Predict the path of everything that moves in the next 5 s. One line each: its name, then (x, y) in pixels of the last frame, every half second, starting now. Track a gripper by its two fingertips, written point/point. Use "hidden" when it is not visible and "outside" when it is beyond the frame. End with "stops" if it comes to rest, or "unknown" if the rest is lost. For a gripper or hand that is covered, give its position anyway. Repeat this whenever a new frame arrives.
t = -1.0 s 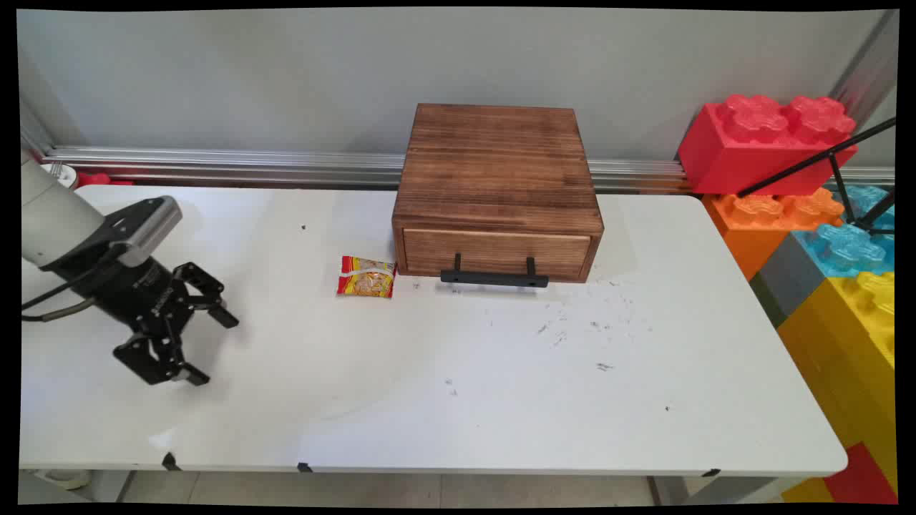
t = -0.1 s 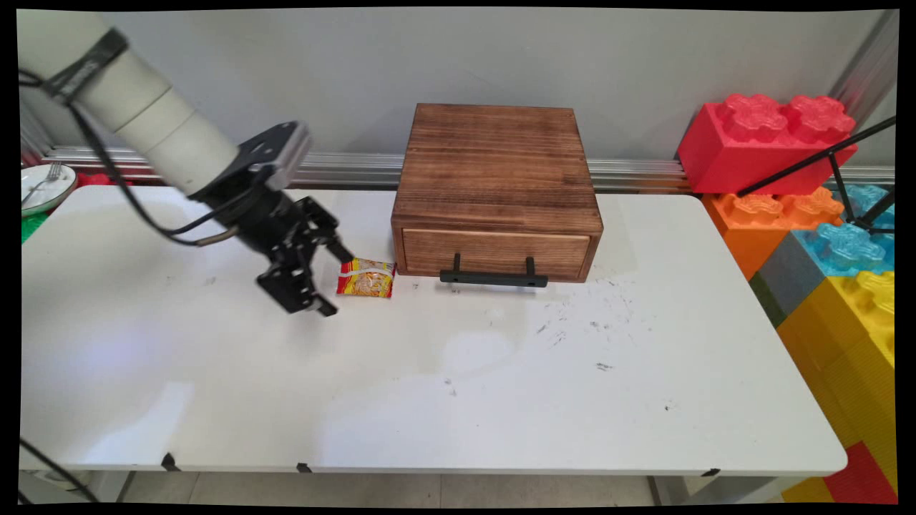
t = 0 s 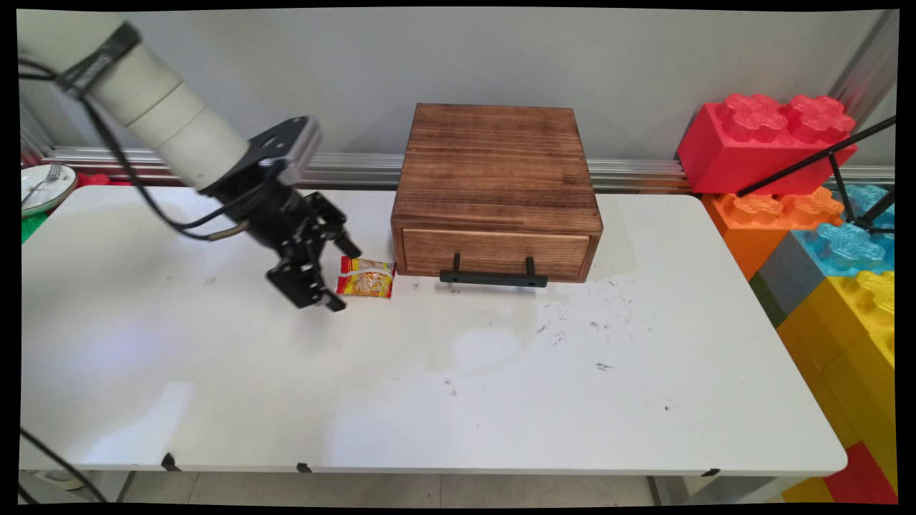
wooden drawer with black handle: (495, 205) (495, 205) (495, 205) (495, 205) (495, 205) (495, 205) (495, 205) (495, 205) (495, 205) (495, 211) (496, 226)
black robot gripper: (356, 253)/(341, 305) (411, 231)/(403, 281) (458, 227)/(454, 273) (473, 240)/(471, 283) (489, 253)/(489, 293) (491, 259)/(492, 298) (491, 265)/(493, 301) (490, 269)/(493, 304) (488, 272)/(491, 306) (489, 283)/(492, 317) (490, 302)/(492, 340)

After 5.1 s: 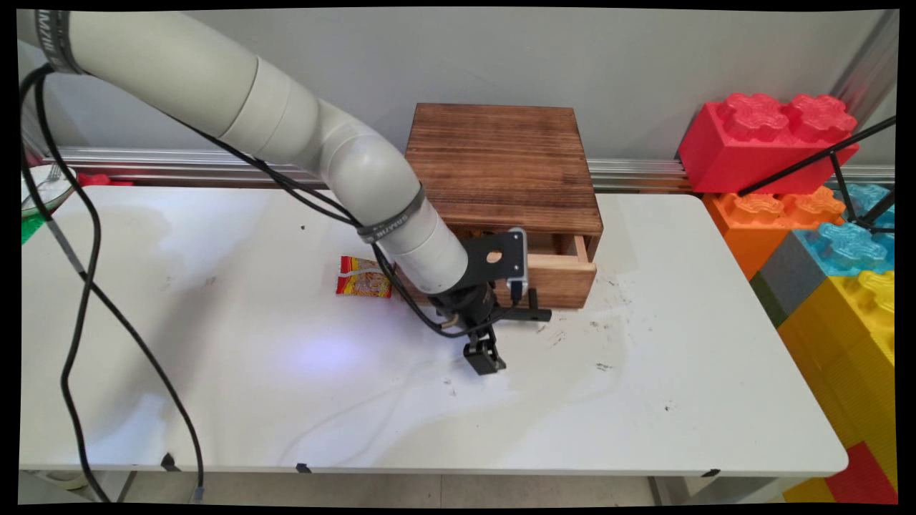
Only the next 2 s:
wooden drawer with black handle: (497, 230) (498, 250) (499, 269) (500, 287) (501, 302)
orange snack packet: hidden (489, 251) (491, 273) (493, 291) (494, 306)
small blue box: hidden (495, 216) (496, 228) (497, 242) (498, 254)
black robot gripper: (490, 308)/(492, 346) (490, 332)/(494, 375) (493, 359)/(496, 405) (494, 383)/(498, 432) (494, 404)/(498, 457)

